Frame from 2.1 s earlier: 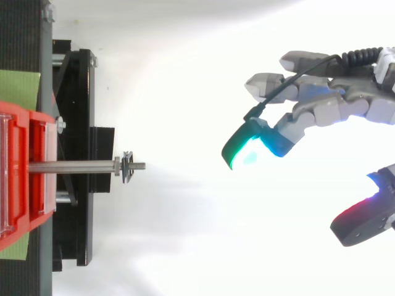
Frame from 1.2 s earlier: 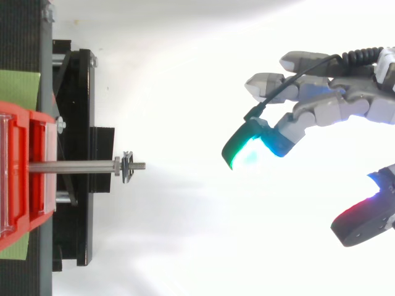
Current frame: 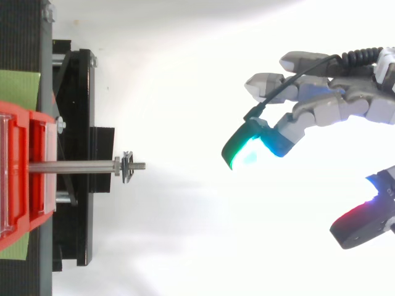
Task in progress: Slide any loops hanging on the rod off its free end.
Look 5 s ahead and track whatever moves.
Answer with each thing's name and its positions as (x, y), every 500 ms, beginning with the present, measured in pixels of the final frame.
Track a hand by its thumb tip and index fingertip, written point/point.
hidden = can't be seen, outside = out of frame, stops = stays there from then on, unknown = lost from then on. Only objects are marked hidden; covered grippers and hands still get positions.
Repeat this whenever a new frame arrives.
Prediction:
robot's hand: (300, 162) (300, 162) (300, 162) (300, 162) (300, 162) (300, 162) (300, 162) (302, 167) (306, 174) stops

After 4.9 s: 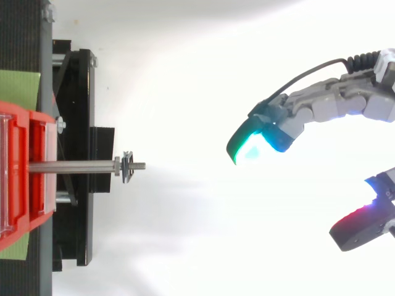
five-fingered robot hand: (326, 219)/(244, 167) (338, 211)/(239, 164) (323, 151)/(227, 115) (303, 129)/(223, 97) (294, 160)/(226, 126) (274, 201)/(211, 169) (210, 194)/(154, 173) (195, 186)/(144, 164) (178, 193)/(127, 162) (168, 189)/(125, 147) (157, 154)/(121, 105)

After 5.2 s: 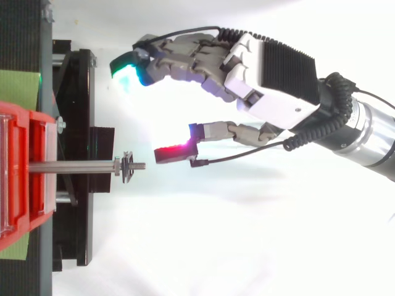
black square loop: (126, 169) (126, 169) (126, 169) (126, 169) (126, 169) (126, 169) (126, 170) (127, 172) (130, 172) (143, 172) (163, 165)
black round loop: (128, 167) (128, 167) (128, 167) (128, 167) (128, 167) (131, 168) (133, 170) (136, 170) (140, 168) (155, 166) (177, 157)
black angular loop: (129, 166) (129, 166) (129, 166) (129, 166) (130, 166) (133, 167) (137, 169) (141, 169) (148, 164) (164, 161) (186, 151)
five-fingered robot hand: (153, 141)/(119, 88) (148, 155)/(115, 109) (140, 169)/(109, 123) (137, 179)/(104, 133) (129, 191)/(97, 146) (129, 198)/(105, 157) (128, 200)/(112, 164) (127, 198)/(118, 167) (130, 192)/(123, 170) (147, 187)/(142, 167) (168, 179)/(163, 160)

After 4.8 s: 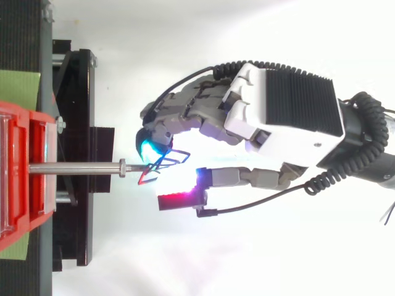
black square loop: (152, 171) (180, 154) (200, 145) (197, 158) (197, 136) (199, 149) (201, 148) (202, 148) (203, 150) stops
black round loop: (164, 163) (195, 147) (213, 139) (216, 148) (210, 126) (213, 139) (214, 139) stops
black angular loop: (174, 158) (204, 141) (225, 135) (226, 144) (223, 117) (222, 128) (224, 130) (224, 135) stops
five-fingered robot hand: (157, 184)/(152, 166) (185, 171)/(180, 152) (205, 162)/(204, 153) (206, 170)/(200, 150) (203, 147)/(205, 146) (207, 163)/(206, 142) (203, 148)/(207, 144) (204, 152)/(207, 145) (204, 154)/(209, 145) (203, 148)/(209, 145) (203, 143)/(210, 145)

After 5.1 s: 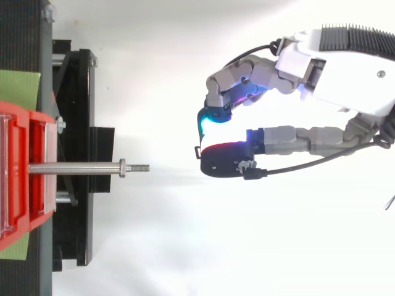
black square loop: (204, 151) (204, 151) (204, 152) (204, 152) (206, 152) (225, 166) (239, 142) (228, 139) (222, 138) (228, 136) (230, 137)
black round loop: (216, 140) (216, 140) (216, 140) (216, 141) (217, 141) (236, 155) (249, 132) (238, 130) (231, 129) (234, 129) (236, 129)
black angular loop: (225, 136) (225, 136) (225, 137) (225, 137) (225, 138) (245, 151) (257, 130) (247, 127) (242, 126) (244, 126) (245, 126)
five-fingered robot hand: (202, 142)/(210, 145) (203, 144)/(210, 145) (203, 147)/(209, 145) (204, 149)/(209, 145) (204, 150)/(210, 146) (223, 170)/(229, 160) (236, 144)/(242, 136) (229, 139)/(231, 131) (226, 137)/(224, 128) (228, 139)/(228, 127) (229, 141)/(230, 127)

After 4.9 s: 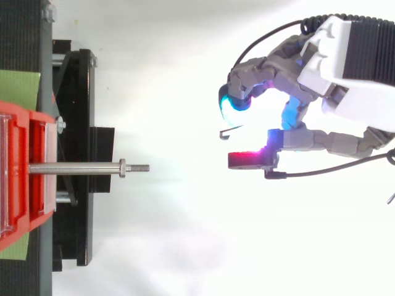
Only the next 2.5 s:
black square loop: (233, 135) (220, 144) (219, 146) (219, 155) stops
black round loop: (236, 129) (233, 131) (228, 139) (227, 153) stops
black angular loop: (246, 126) (242, 127) (237, 134) (236, 149) stops
five-fingered robot hand: (229, 141)/(231, 126) (227, 143)/(228, 129) (223, 150)/(222, 136) (221, 165)/(218, 154) stops

